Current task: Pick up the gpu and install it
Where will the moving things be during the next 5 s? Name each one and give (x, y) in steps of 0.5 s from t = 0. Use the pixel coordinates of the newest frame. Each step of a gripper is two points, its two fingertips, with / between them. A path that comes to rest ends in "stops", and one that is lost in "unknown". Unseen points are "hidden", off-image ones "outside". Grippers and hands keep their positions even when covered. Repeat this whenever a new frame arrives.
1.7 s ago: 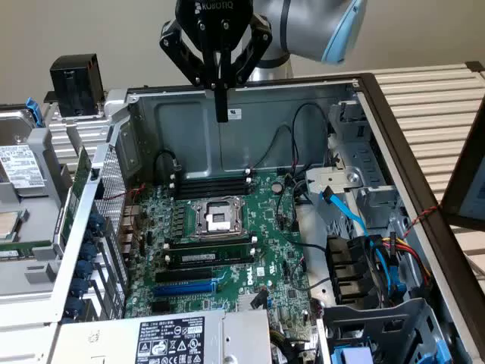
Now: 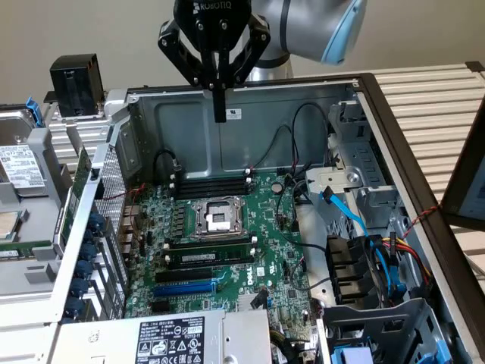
black two-finger gripper: (217, 122)/(223, 122) (199, 122)/(205, 122) (181, 123)/(187, 123) (163, 123)/(169, 123) (145, 124)/(151, 124) (129, 123)/(134, 122) (112, 122)/(117, 121) (94, 122)/(99, 122) (77, 123)/(82, 123) (61, 124)/(66, 123) (45, 125)/(51, 124)

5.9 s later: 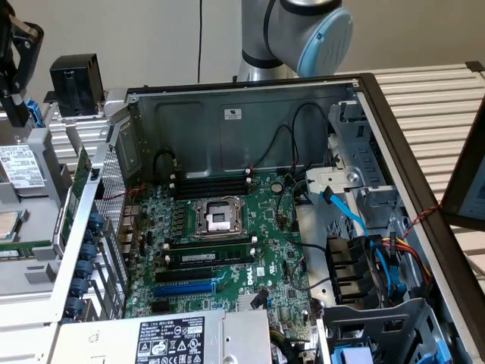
black two-finger gripper: (16, 127)/(22, 126) (12, 122)/(18, 121) (8, 118)/(14, 117) (8, 118)/(14, 117) (8, 118)/(14, 117) (6, 118)/(13, 117) (4, 119)/(13, 117) (3, 122)/(15, 120) (2, 125)/(18, 123) (1, 129)/(21, 125) (0, 132)/(23, 128)

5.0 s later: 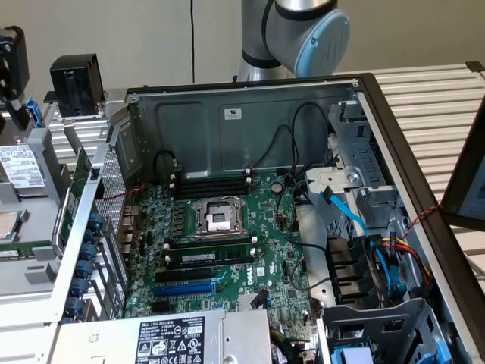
black two-finger gripper: (0, 132)/(23, 128) (2, 140)/(27, 136) (6, 147)/(31, 142) (9, 151)/(34, 146) (12, 155)/(36, 151) (16, 161)/(40, 157) (20, 167)/(44, 164) (24, 174)/(48, 170) (28, 180)/(52, 176) (33, 185)/(56, 182) (37, 190)/(60, 187)

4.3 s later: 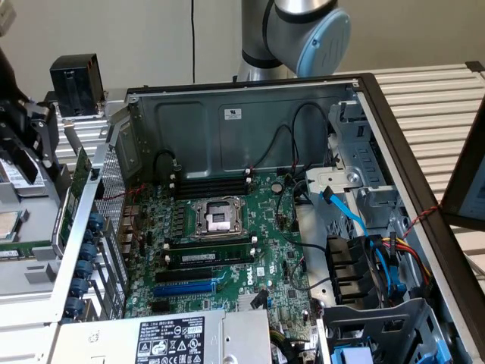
black two-finger gripper: (31, 184)/(54, 180) (35, 188)/(58, 185) (39, 192)/(61, 190) (42, 196)/(64, 193) (44, 200)/(66, 198) (47, 204)/(68, 201) (48, 207)/(69, 204) (48, 209)/(70, 206) stops

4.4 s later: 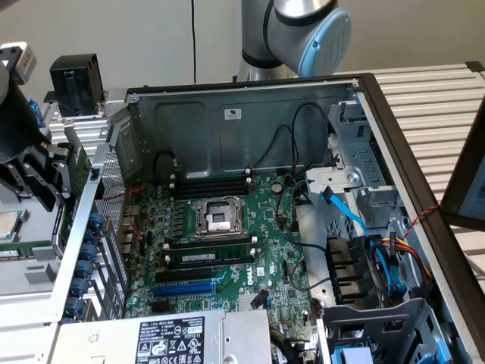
black two-finger gripper: (49, 211)/(70, 209) (50, 212)/(71, 209) (51, 212)/(72, 210) (52, 213)/(72, 211) (54, 215)/(73, 212) (55, 216)/(74, 213) stops

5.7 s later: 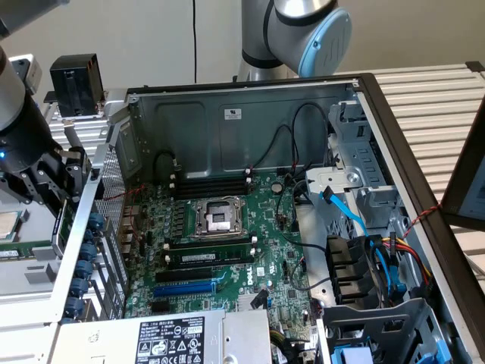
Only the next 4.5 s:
green graphics card: (72, 201) (72, 201) (73, 201) (73, 201) (72, 199) (71, 195) (68, 188) (66, 179) (61, 166) (56, 152)
black two-finger gripper: (58, 218)/(76, 215) (61, 217)/(73, 215) (62, 216)/(72, 215) (62, 216)/(72, 215) (62, 214)/(72, 213) (59, 209)/(71, 208) (56, 200)/(68, 200) (52, 190)/(64, 189) (46, 177)/(59, 176) (40, 162)/(54, 161)

